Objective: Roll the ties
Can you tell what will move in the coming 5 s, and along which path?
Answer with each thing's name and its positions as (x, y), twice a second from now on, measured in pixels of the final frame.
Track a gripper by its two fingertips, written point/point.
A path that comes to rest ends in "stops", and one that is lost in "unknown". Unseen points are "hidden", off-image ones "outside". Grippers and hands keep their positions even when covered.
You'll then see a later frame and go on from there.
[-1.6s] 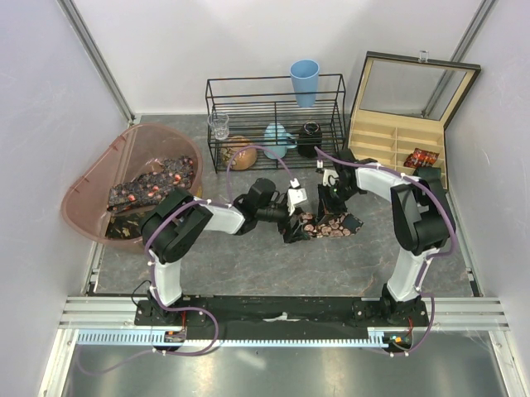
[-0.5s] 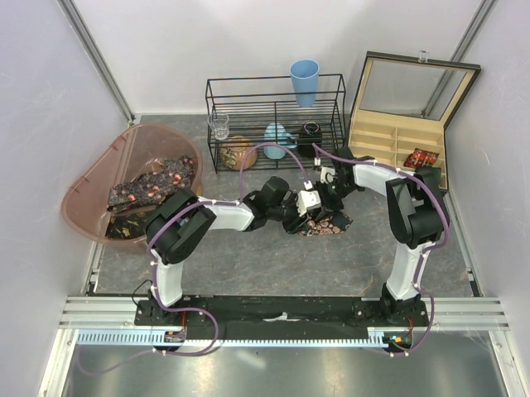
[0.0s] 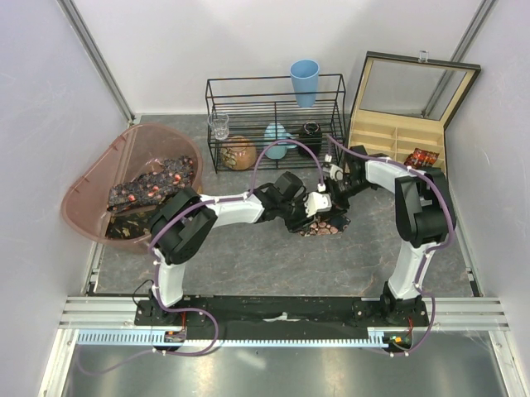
dark floral tie: (323, 224) (322, 224) (321, 223) (319, 222) (315, 224) (313, 226) (314, 227) (314, 228) (313, 228) (312, 227) (309, 225)
robot's left gripper: (306, 219)/(308, 229) (306, 218)/(309, 232) (312, 209)/(315, 228) (310, 211)/(314, 229) (301, 218)/(306, 238) (303, 222)/(306, 233) (303, 224)/(305, 235) (304, 225)/(305, 235) (305, 225)/(305, 236) (308, 221)/(309, 236) (316, 214)/(317, 230)
robot's right gripper: (312, 216)/(320, 219) (314, 221)/(314, 221) (319, 222)/(319, 222) (316, 222)/(316, 222) (310, 226)/(310, 226) (308, 229)/(308, 229) (309, 229)/(310, 230) (313, 220)/(319, 223) (311, 226)/(312, 226) (314, 228)/(314, 228) (317, 226)/(317, 226)

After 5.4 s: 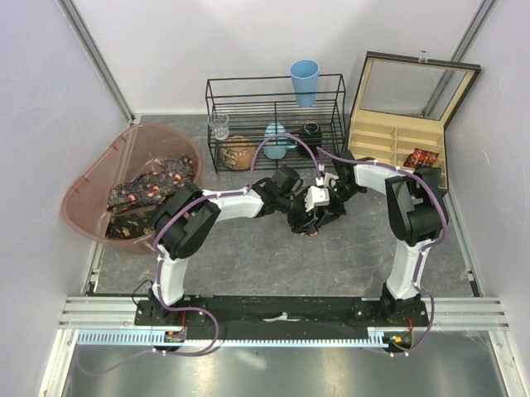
robot's left gripper: (312, 214)/(314, 230) (309, 217)/(310, 230) (306, 217)/(308, 229) (306, 217)/(308, 228) (304, 215)/(306, 225) (303, 215)/(306, 225) stops
robot's right gripper: (316, 226)/(316, 226) (316, 226)/(316, 226) (327, 211)/(330, 212) (318, 217)/(318, 217) (318, 219)/(318, 219) (319, 218)/(320, 218) (316, 210)/(328, 215) (307, 212)/(318, 217) (305, 213)/(313, 216) (305, 213)/(308, 215) (303, 213)/(308, 217)

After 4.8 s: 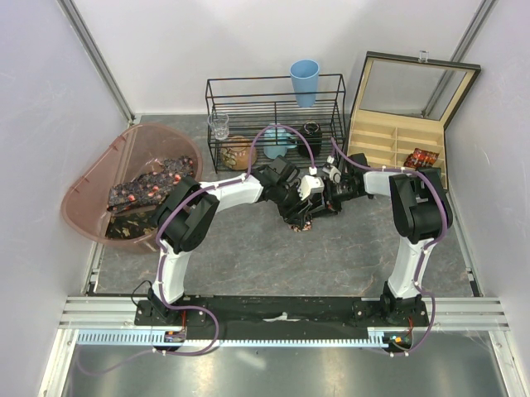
dark floral tie: (301, 221) (300, 221) (298, 224) (299, 224) (300, 223) (301, 226) (301, 227) (299, 225) (300, 212) (303, 184) (316, 169)
robot's left gripper: (300, 216)/(303, 225) (299, 216)/(302, 226) (298, 216)/(301, 226) (291, 209)/(297, 230) (290, 204)/(294, 228) (299, 209)/(300, 234) (297, 215)/(300, 238) (298, 216)/(300, 238) (278, 197)/(286, 223) (254, 155)/(270, 175) (261, 174)/(271, 185)
robot's right gripper: (304, 212)/(309, 216) (305, 215)/(305, 215) (305, 216)/(305, 216) (307, 219)/(307, 219) (308, 218)/(308, 218) (308, 221)/(308, 221) (306, 220)/(306, 220) (306, 219)/(306, 219) (308, 209)/(308, 209) (310, 180)/(310, 180) (317, 169)/(317, 169)

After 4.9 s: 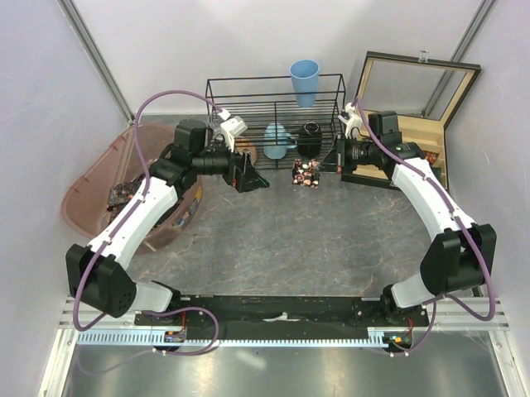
dark floral tie: (306, 173) (354, 154) (399, 140) (403, 144) (409, 136) (416, 129) (413, 139) (411, 145) stops
robot's left gripper: (257, 171)/(269, 184) (268, 174)/(276, 183) (269, 178)/(276, 187) (269, 181)/(276, 189) (268, 184)/(275, 190) (266, 184)/(274, 189) (265, 184)/(273, 188) (265, 184)/(274, 188) (265, 184)/(274, 188) (264, 185)/(273, 189) (261, 179)/(272, 185)
robot's right gripper: (316, 170)/(316, 170) (347, 156)/(347, 156) (412, 134)/(412, 134) (414, 139)/(414, 139) (406, 132)/(406, 132) (420, 122)/(420, 122) (416, 135)/(416, 135) (414, 143)/(414, 143) (413, 148)/(413, 148) (412, 148)/(412, 148) (413, 146)/(412, 134)

